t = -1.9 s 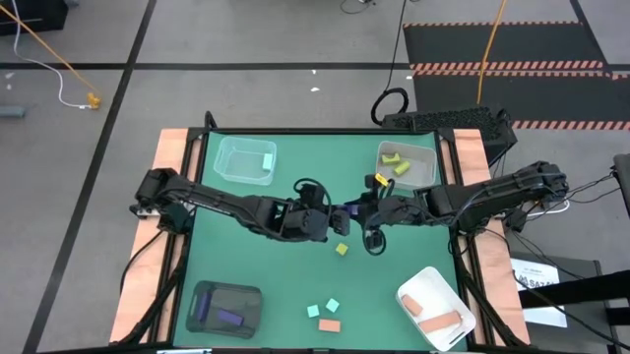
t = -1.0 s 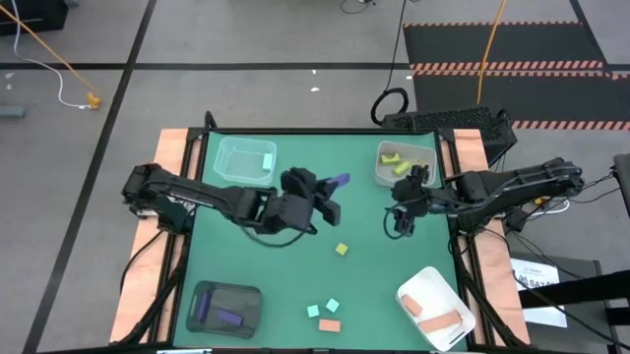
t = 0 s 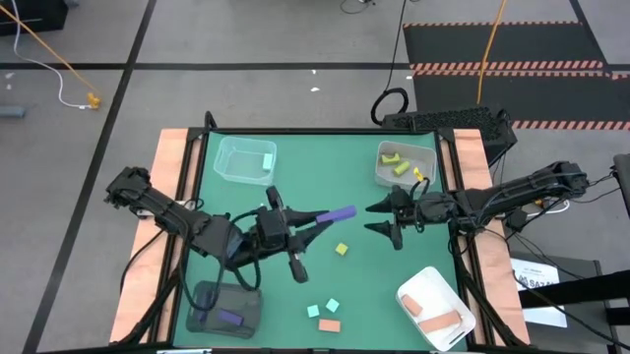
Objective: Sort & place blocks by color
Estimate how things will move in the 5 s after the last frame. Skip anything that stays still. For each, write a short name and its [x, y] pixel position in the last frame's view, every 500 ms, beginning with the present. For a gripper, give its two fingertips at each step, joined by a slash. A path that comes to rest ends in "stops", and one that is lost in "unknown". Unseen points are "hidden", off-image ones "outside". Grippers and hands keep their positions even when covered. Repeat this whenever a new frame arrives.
long purple block: [336, 214] [304, 282] [281, 297] [259, 300] [238, 303] stops
yellow cube: [342, 249] [342, 249] [342, 249] [342, 249] [342, 249] [342, 249] [339, 246] [337, 243] [334, 240] [332, 238] [332, 226]
robot's left gripper: [330, 213]/[332, 219] [308, 276]/[310, 279] [244, 310]/[247, 311] [229, 311]/[239, 313] [207, 313]/[221, 314] [204, 310]/[219, 312] [203, 309]/[218, 311] [207, 307]/[222, 308] [208, 306]/[223, 307] [207, 305]/[222, 305] [220, 305]/[234, 306]
robot's right gripper: [366, 225]/[367, 210] [365, 222]/[365, 208] [357, 228]/[358, 213] [352, 235]/[354, 219] [351, 248]/[349, 232] [342, 260]/[337, 244] [337, 257]/[333, 242] [333, 251]/[331, 236] [332, 245]/[333, 232] [331, 240]/[332, 238] [329, 234]/[329, 231]

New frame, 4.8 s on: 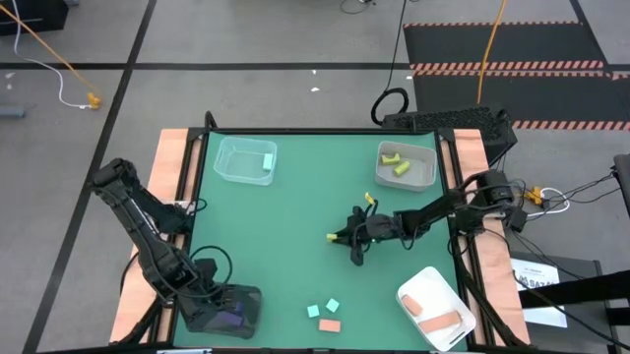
yellow cube: [332, 237] [333, 211] [343, 191] [346, 183] [361, 178] [387, 149] [395, 153] [400, 155] hidden hidden hidden
robot's left gripper: [208, 308]/[223, 308] [246, 284]/[256, 287] [269, 236]/[279, 243] [286, 216]/[294, 228] [289, 199]/[298, 210] [288, 180]/[299, 189] [287, 171]/[298, 179] [291, 182]/[301, 190] [292, 191]/[302, 199] [306, 223]/[314, 233] [340, 276]/[343, 289]
robot's right gripper: [330, 240]/[330, 238] [331, 215]/[331, 213] [348, 191]/[348, 189] [349, 183]/[350, 181] [359, 181]/[360, 179] [384, 153]/[386, 152] [391, 155]/[396, 153] [389, 152]/[402, 147] [395, 167]/[409, 164] [381, 166]/[390, 163] [367, 207]/[367, 197]

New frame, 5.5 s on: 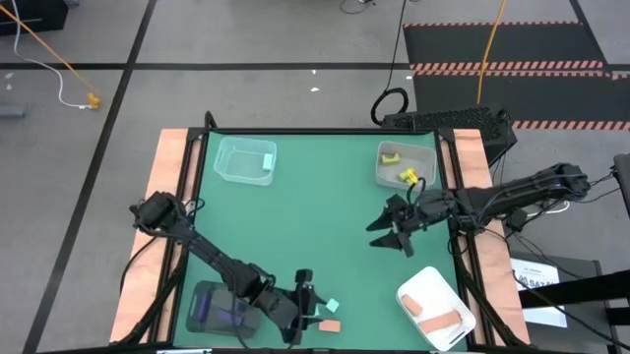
mint cube: [313, 311] [313, 309] [314, 308] [314, 307] [323, 287] [330, 265] [328, 235] [326, 204] hidden hidden hidden
robot's left gripper: [326, 304]/[323, 320] [317, 305]/[311, 319] [318, 303]/[314, 317] [314, 297]/[311, 310] [321, 296]/[319, 306] [332, 259]/[332, 269] [320, 223]/[322, 235] [321, 205]/[323, 216] [307, 152]/[313, 160] [253, 139]/[262, 140] [248, 139]/[258, 140]
robot's right gripper: [371, 242]/[367, 229] [364, 239]/[363, 225] [361, 241]/[361, 228] [361, 241]/[361, 228] [361, 241]/[361, 227] [359, 236]/[361, 222] [357, 215]/[363, 203] [357, 215]/[363, 202] [357, 192]/[366, 181] [364, 168]/[375, 157] [370, 167]/[381, 156]

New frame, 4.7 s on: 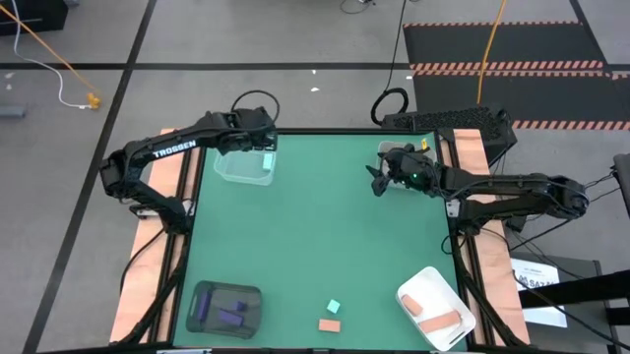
mint cube: [333, 306] [333, 306] [333, 306] [333, 306] [333, 306] [333, 306] [333, 306] [336, 305] [340, 304] [340, 286] [335, 241]
robot's left gripper: [249, 139]/[257, 140] [247, 146]/[258, 146] [251, 154]/[255, 154] [311, 183]/[313, 186] [320, 237]/[320, 242] [334, 267]/[332, 278] [337, 290]/[332, 306] [336, 299]/[331, 314] [338, 303]/[333, 312] [349, 294]/[345, 304] [341, 247]/[339, 257]

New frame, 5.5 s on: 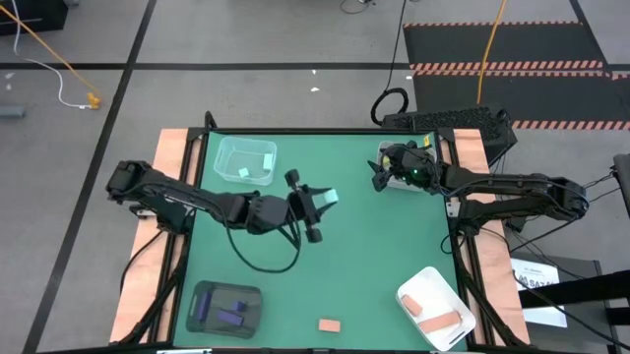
mint cube: [331, 197] [328, 181] [314, 168] [287, 154] [268, 148] hidden hidden hidden [260, 161] stops
robot's left gripper: [332, 192]/[335, 202] [328, 174]/[333, 184] [318, 164]/[325, 170] [288, 153]/[295, 157] [254, 150]/[260, 152] [245, 160]/[251, 161] [244, 161]/[251, 162] [246, 160]/[255, 162] [252, 155]/[261, 159] [271, 161]/[274, 171] [292, 217]/[291, 232]

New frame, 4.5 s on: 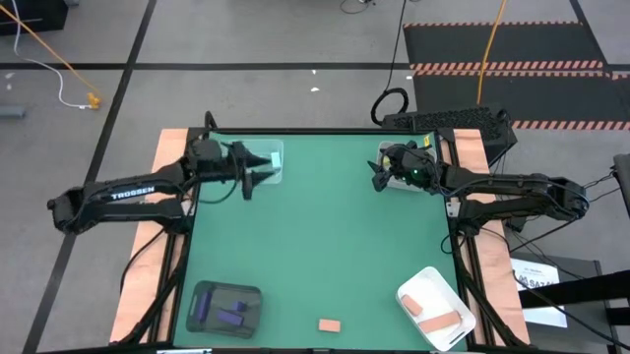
orange rectangular block: [330, 325] [330, 325] [330, 325] [330, 325] [330, 325] [330, 325] [331, 325] [332, 325] [337, 304] [342, 230] [338, 199]
robot's left gripper: [271, 161]/[274, 171] [292, 217]/[291, 232] [310, 262]/[307, 278] [326, 288]/[319, 303] [321, 303]/[314, 319] [329, 315]/[322, 334] [328, 315]/[321, 333] [328, 318]/[325, 330] [336, 308]/[333, 318] [340, 224]/[342, 234] [334, 198]/[339, 206]

